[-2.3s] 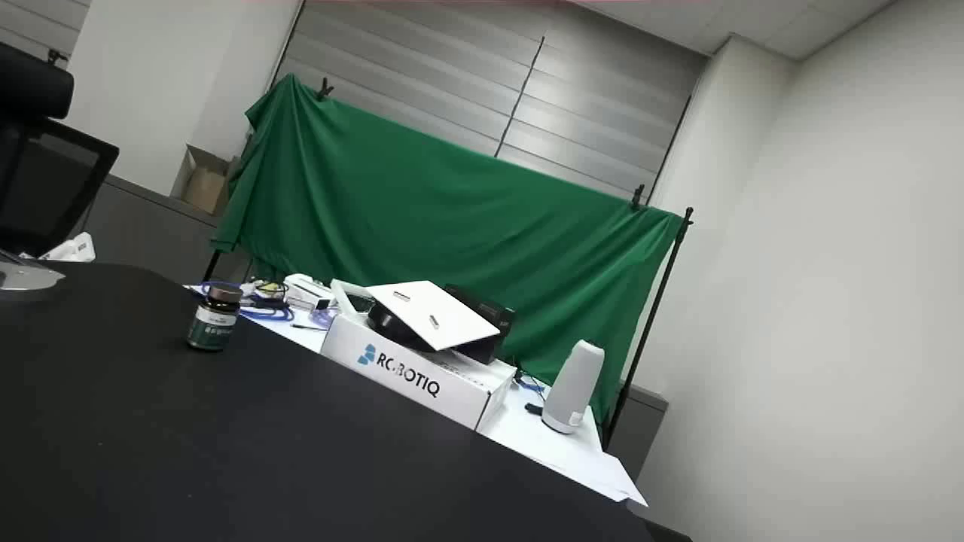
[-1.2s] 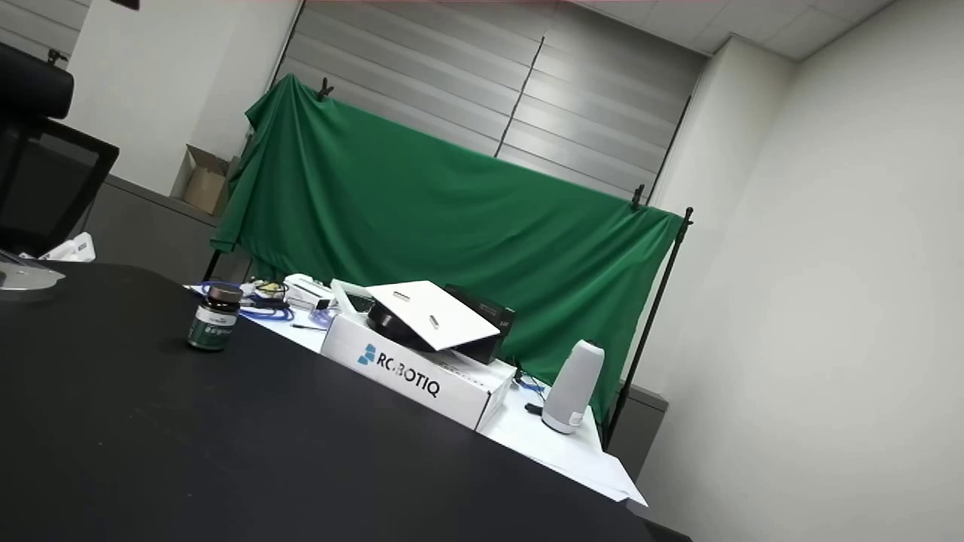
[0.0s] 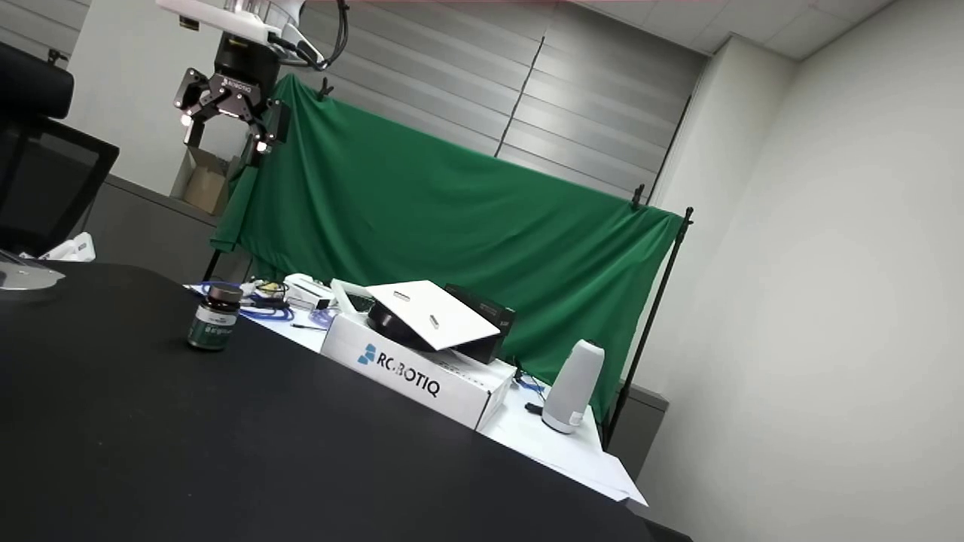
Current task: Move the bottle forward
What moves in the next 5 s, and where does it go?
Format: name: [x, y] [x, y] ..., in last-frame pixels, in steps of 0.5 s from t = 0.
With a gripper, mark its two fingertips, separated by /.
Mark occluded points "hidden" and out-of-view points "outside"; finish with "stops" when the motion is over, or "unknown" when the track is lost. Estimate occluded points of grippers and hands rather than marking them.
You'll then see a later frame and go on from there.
brown bottle with green label: [215, 318] [215, 318] [215, 318] [215, 318] [215, 318] [215, 318] [215, 318] [215, 318] [223, 314] [233, 308] [244, 303]
gripper: [250, 168]/[195, 148] [280, 180]/[227, 163] [291, 228]/[244, 211] [276, 250]/[230, 233] [267, 261]/[220, 244] [254, 288]/[206, 271] [251, 296]/[203, 279] [249, 296]/[201, 280] [245, 297]/[205, 284] [243, 297]/[213, 287] [272, 281]/[242, 272]

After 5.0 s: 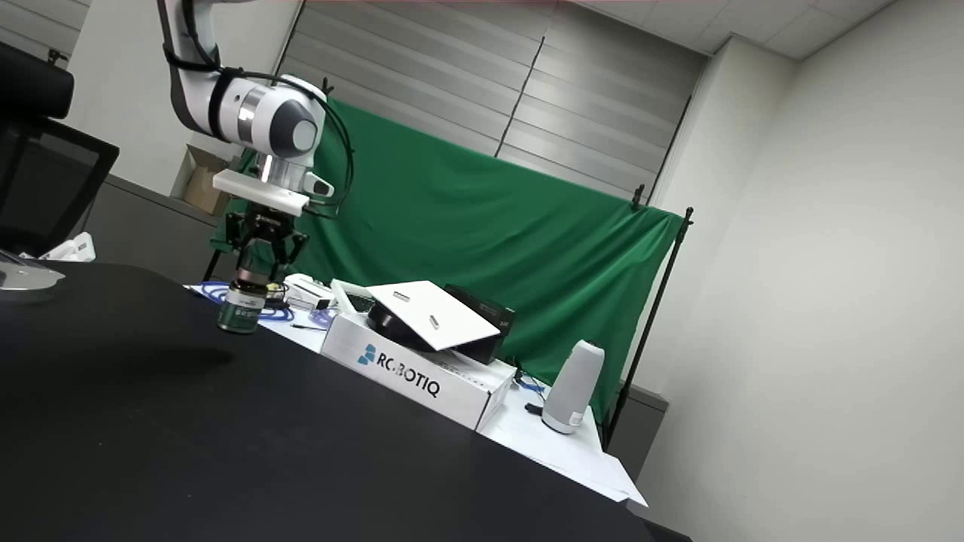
brown bottle with green label: [244, 303] [243, 293] [241, 284] [220, 314] [258, 363] [266, 379] [267, 397] [256, 422] [262, 450] [261, 471] [261, 481]
gripper: [272, 281]/[242, 272] [299, 255]/[268, 247] [283, 255]/[245, 246] [261, 277]/[217, 265] [306, 322]/[261, 307] [326, 349]/[280, 331] [321, 350]/[276, 331] [308, 379]/[263, 359] [314, 405]/[269, 387] [313, 426]/[267, 407] [312, 432]/[266, 414]

